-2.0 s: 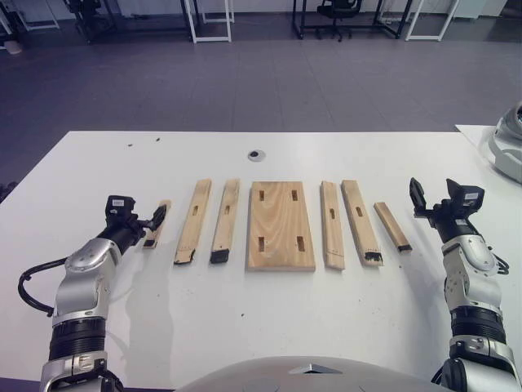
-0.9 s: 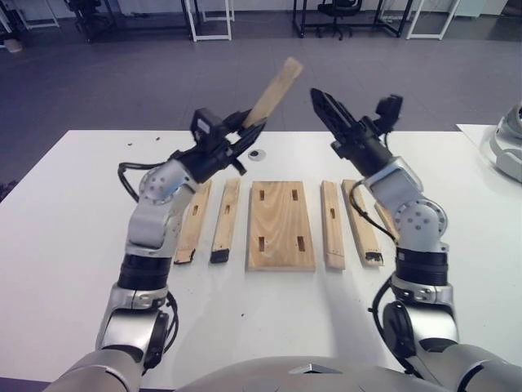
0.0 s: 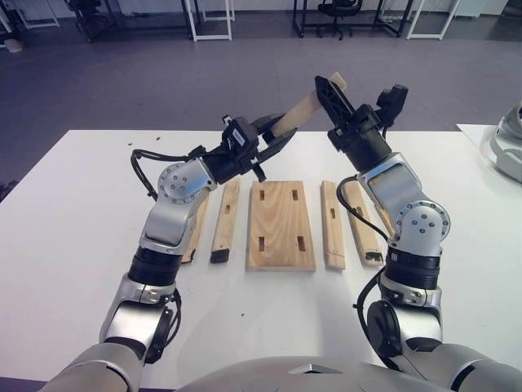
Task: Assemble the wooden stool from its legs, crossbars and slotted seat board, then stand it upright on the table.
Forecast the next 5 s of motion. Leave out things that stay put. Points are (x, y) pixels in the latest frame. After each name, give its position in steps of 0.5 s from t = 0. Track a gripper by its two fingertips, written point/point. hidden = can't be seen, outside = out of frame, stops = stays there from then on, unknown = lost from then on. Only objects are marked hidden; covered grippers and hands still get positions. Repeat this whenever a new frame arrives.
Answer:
short wooden crossbar: (308, 107) (354, 196) (356, 194) (353, 203) (359, 205) (364, 205) (361, 205) (355, 206) (354, 205) (353, 188) (340, 178)
plain slotted wooden leg: (332, 225) (332, 225) (335, 222) (338, 232) (338, 233) (341, 233) (347, 232) (350, 232) (350, 232) (342, 210) (321, 193)
slotted wooden leg with black tape: (361, 222) (361, 222) (361, 222) (361, 222) (361, 222) (361, 222) (365, 222) (371, 223) stops
left gripper: (286, 114)/(297, 128) (228, 127)/(250, 143) (212, 125)/(236, 136) (208, 130)/(232, 140) (209, 131)/(234, 142) (211, 133)/(235, 143) (211, 135)/(235, 145) (211, 138)/(234, 148) (209, 139)/(233, 149) (219, 146)/(239, 144) (233, 151)/(250, 142)
right gripper: (316, 77)/(331, 82) (361, 176)/(371, 180) (362, 173)/(372, 177) (354, 182)/(364, 181) (364, 184)/(374, 186) (371, 185)/(380, 188) (363, 186)/(374, 190) (348, 200)/(363, 203) (338, 226)/(360, 222) (334, 216)/(355, 207) (320, 205)/(340, 194)

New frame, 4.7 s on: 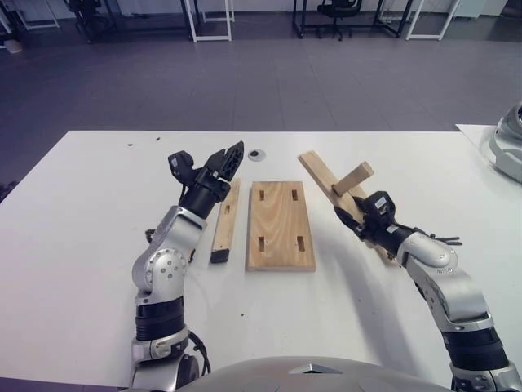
short wooden crossbar: (352, 179) (332, 178) (311, 177) (252, 200) (252, 206) (257, 197) (261, 189) (256, 195) (261, 203) (276, 210) (292, 212)
plain slotted wooden leg: (338, 198) (310, 189) (281, 181) (218, 207) (216, 210) (220, 197) (223, 185) (218, 188) (223, 190) (236, 196) (251, 204)
left gripper: (224, 149)/(242, 141) (239, 151)/(256, 143) (253, 154)/(269, 145) (198, 178)/(207, 171) (200, 181)/(207, 174) (205, 169)/(214, 162) (210, 158)/(220, 150) (207, 162)/(219, 155) (216, 165)/(229, 161) (220, 178)/(236, 178) (217, 195)/(236, 199)
right gripper: (334, 207)/(353, 197) (311, 204)/(331, 192) (289, 202)/(308, 186) (330, 231)/(346, 213) (312, 254)/(325, 236) (301, 254)/(313, 235) (290, 254)/(301, 234) (291, 255)/(301, 235) (291, 255)/(302, 235) (305, 241)/(318, 223) (329, 219)/(346, 205)

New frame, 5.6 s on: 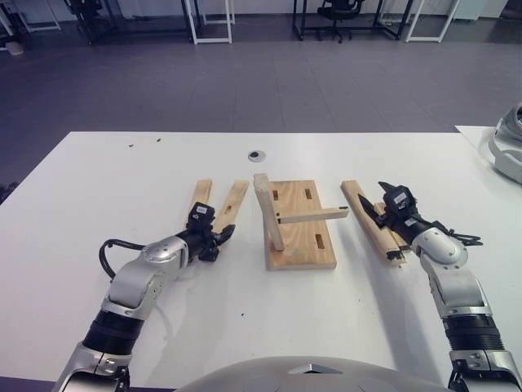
short wooden crossbar: (312, 216) (313, 216) (313, 216) (314, 216) (314, 216) (320, 214) (343, 209) (347, 208) (346, 208) (345, 211) (327, 223)
slotted wooden leg with black tip: (225, 220) (258, 178) (290, 137) (323, 96) (357, 163) (383, 213) (383, 200) (385, 204) (384, 203) (384, 204) (362, 207)
plain slotted wooden leg: (269, 212) (269, 212) (269, 212) (269, 212) (270, 213) (276, 212) (300, 209) (303, 212) (304, 212) (304, 211) (289, 229)
slotted wooden seat board: (298, 225) (298, 225) (298, 225) (298, 225) (298, 225) (302, 224) (318, 221) (318, 222) (318, 222) (318, 222) (297, 233)
left gripper: (214, 216)/(235, 225) (234, 181)/(253, 196) (255, 146)/(271, 167) (276, 110)/(290, 138) (248, 145)/(270, 167) (229, 172)/(257, 189) (240, 170)/(270, 187) (243, 171)/(273, 189) (245, 171)/(276, 189) stops
right gripper: (358, 194)/(378, 182) (359, 141)/(377, 134) (359, 88)/(376, 87) (360, 35)/(375, 39) (394, 115)/(408, 119) (416, 174)/(430, 178) (392, 161)/(406, 165) (380, 179)/(395, 183) (384, 168)/(400, 173) (375, 179)/(396, 182) (347, 201)/(371, 198)

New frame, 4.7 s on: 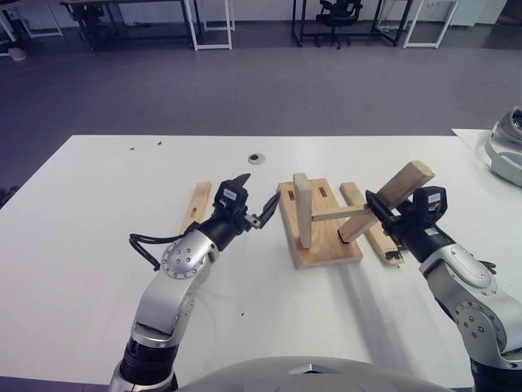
short wooden crossbar: (343, 213) (315, 229) (306, 235) (312, 234) (299, 223) (299, 219) (300, 217) (303, 217) (301, 220) (282, 233) (276, 243)
slotted wooden leg with black tip: (383, 204) (347, 209) (335, 211) (343, 212) (344, 220) (343, 215) (343, 211) (347, 211) (346, 215) (327, 241) (315, 263)
plain slotted wooden leg: (303, 210) (279, 242) (275, 256) (277, 253) (255, 215) (257, 212) (258, 209) (261, 209) (259, 209) (240, 212) (239, 213)
slotted wooden seat board: (318, 222) (283, 240) (271, 247) (277, 245) (290, 225) (290, 224) (290, 223) (292, 222) (292, 224) (289, 236) (296, 250)
left gripper: (250, 173)/(281, 191) (248, 171)/(279, 185) (223, 184)/(250, 201) (232, 233)/(245, 260) (204, 183)/(229, 203) (206, 180)/(237, 190) (213, 173)/(248, 177) (239, 151)/(270, 159) (245, 149)/(269, 164) (190, 219)/(203, 246) (246, 246)/(254, 278)
right gripper: (366, 191)/(391, 193) (334, 208)/(357, 201) (346, 233)/(357, 217) (324, 242)/(335, 225) (374, 204)/(392, 192) (367, 199)/(386, 184) (360, 188)/(379, 173) (351, 155)/(368, 146) (336, 144)/(350, 138) (309, 207)/(316, 193) (327, 207)/(334, 194)

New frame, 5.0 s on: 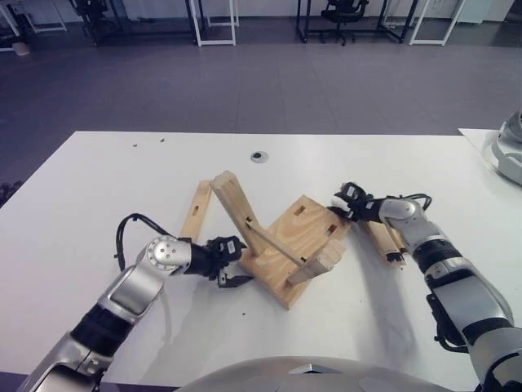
short wooden crossbar: (276, 243) (242, 185) (285, 173) stops
short wooden crossbar: (392, 227) (391, 225) (391, 225) (392, 227) (384, 226) (384, 226) (385, 225) (396, 177) (285, 70) (284, 76) (325, 213)
slotted wooden leg with black tip: (315, 263) (254, 157) (320, 165) (324, 167) stops
plain slotted wooden leg: (239, 213) (222, 199) (251, 169) (256, 167) stops
slotted wooden leg with black tape: (374, 224) (383, 233) (384, 235) (382, 237) (371, 237) stops
slotted wooden seat board: (296, 250) (281, 230) (291, 243) stops
left gripper: (246, 246)/(254, 278) (206, 165)/(214, 193) (245, 198)/(256, 220) (229, 194)/(247, 216) (234, 203)/(252, 224) (235, 197)/(253, 217) (233, 151)/(252, 161) (230, 78)/(249, 73) (254, 0)/(271, 0) (250, 7)/(263, 2) (260, 44)/(275, 38)
right gripper: (327, 207)/(334, 194) (359, 187)/(369, 173) (317, 225)/(320, 210) (397, 217)/(413, 214) (378, 224)/(397, 221) (372, 223)/(401, 222) (379, 227)/(398, 224) (392, 187)/(406, 184) (288, 91)/(303, 69) (284, 94)/(299, 73) (308, 105)/(323, 88)

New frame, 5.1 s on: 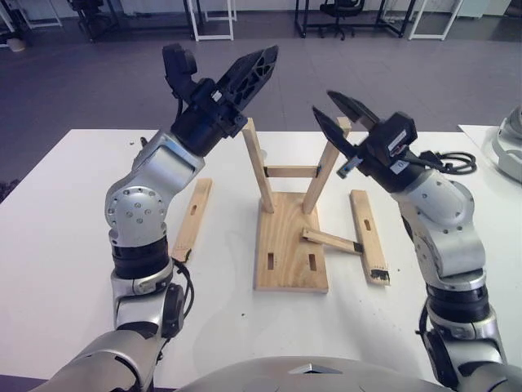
short wooden crossbar: (333, 241) (332, 241) (330, 240) (327, 215) (296, 125) (255, 115) (216, 118) (192, 151) (171, 193) stops
left gripper: (263, 51)/(277, 46) (256, 101)/(271, 101) (250, 150)/(265, 156) (253, 147)/(268, 150) (255, 96)/(269, 89) (239, 93)/(253, 85) (203, 97)/(215, 90) (181, 134)/(191, 128) (163, 180)/(171, 175) (165, 197)/(178, 196) (167, 214)/(185, 217)
right gripper: (313, 107)/(328, 91) (319, 179)/(328, 162) (325, 252)/(329, 234) (324, 223)/(330, 210) (290, 137)/(305, 121) (281, 136)/(297, 117) (292, 154)/(312, 132) (335, 182)/(356, 168) (385, 212)/(407, 207) stops

